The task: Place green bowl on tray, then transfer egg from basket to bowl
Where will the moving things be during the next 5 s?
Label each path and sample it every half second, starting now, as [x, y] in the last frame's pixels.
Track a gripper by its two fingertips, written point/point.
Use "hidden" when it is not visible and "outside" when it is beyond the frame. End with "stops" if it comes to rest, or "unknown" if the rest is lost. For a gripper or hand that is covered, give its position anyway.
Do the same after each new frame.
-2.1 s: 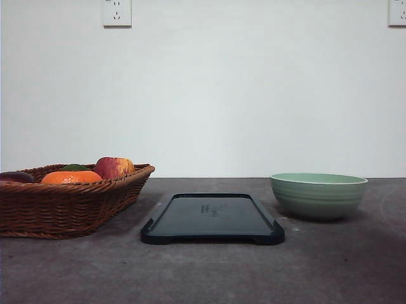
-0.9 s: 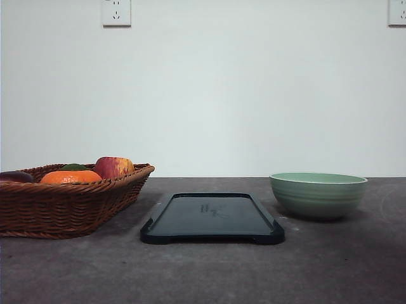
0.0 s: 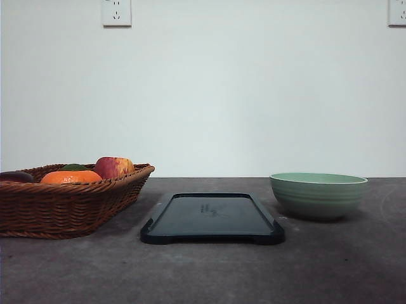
green bowl: [318, 196] [318, 196] [318, 196] [318, 196] [318, 195] [318, 194] [302, 136] [251, 114] [207, 181] [206, 193] [206, 193]
robot's left gripper: outside outside outside/[19, 87] outside/[20, 87] outside/[21, 86] outside/[25, 81] stops
robot's right gripper: outside [389, 112]/[389, 112] [362, 117]/[390, 129] [365, 96]/[396, 106] [350, 145]/[377, 152] [355, 193]/[355, 193] [338, 132]/[338, 132] [278, 109]/[278, 109] [238, 172]/[238, 172] [231, 179]/[245, 182] [235, 97]/[248, 102]

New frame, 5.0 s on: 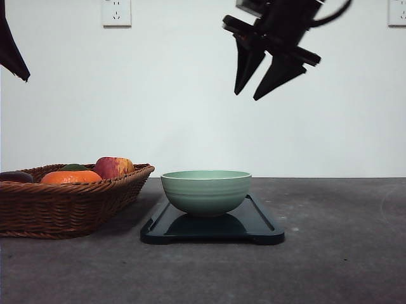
brown egg: hidden hidden hidden hidden hidden hidden hidden hidden [91, 147] [173, 127] [200, 173]
robot's left gripper: [0, 91]/[25, 80] [8, 87]/[32, 75] [35, 107]/[63, 95] [61, 153]/[88, 149] [64, 180]/[89, 178] [65, 194]/[90, 192] [72, 194]/[82, 193] [71, 188]/[79, 188] [106, 140]/[113, 138] [188, 118]/[195, 115] [206, 171]/[214, 171]
robot's right gripper: [235, 97]/[248, 102] [295, 145]/[310, 149] [322, 120]/[338, 126] [319, 114]/[334, 119] [319, 113]/[334, 118] [312, 97]/[326, 103] stops

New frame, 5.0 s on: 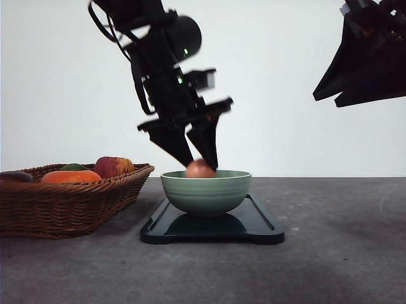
brown egg: [200, 173] [211, 184] hidden hidden hidden hidden hidden hidden hidden hidden hidden
robot's left gripper: [206, 171]/[214, 171] [218, 183]/[226, 183] [215, 194]/[227, 194] [204, 171]/[227, 169] [204, 108]/[227, 99] [147, 124]/[172, 113] [41, 145]/[70, 131] [32, 148]/[32, 148] [31, 144]/[31, 144] outside outside
robot's right gripper: [312, 98]/[327, 104] [312, 98]/[327, 104] [312, 99]/[327, 104] [314, 103]/[329, 109] [316, 108]/[332, 114] [317, 109]/[332, 114] [318, 112]/[333, 117] [326, 124]/[327, 124] stops

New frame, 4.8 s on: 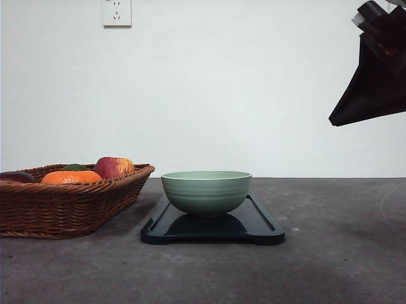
robot's right gripper: [326, 123]/[326, 124] [324, 120]/[325, 120] [347, 101]/[347, 101] outside outside stops

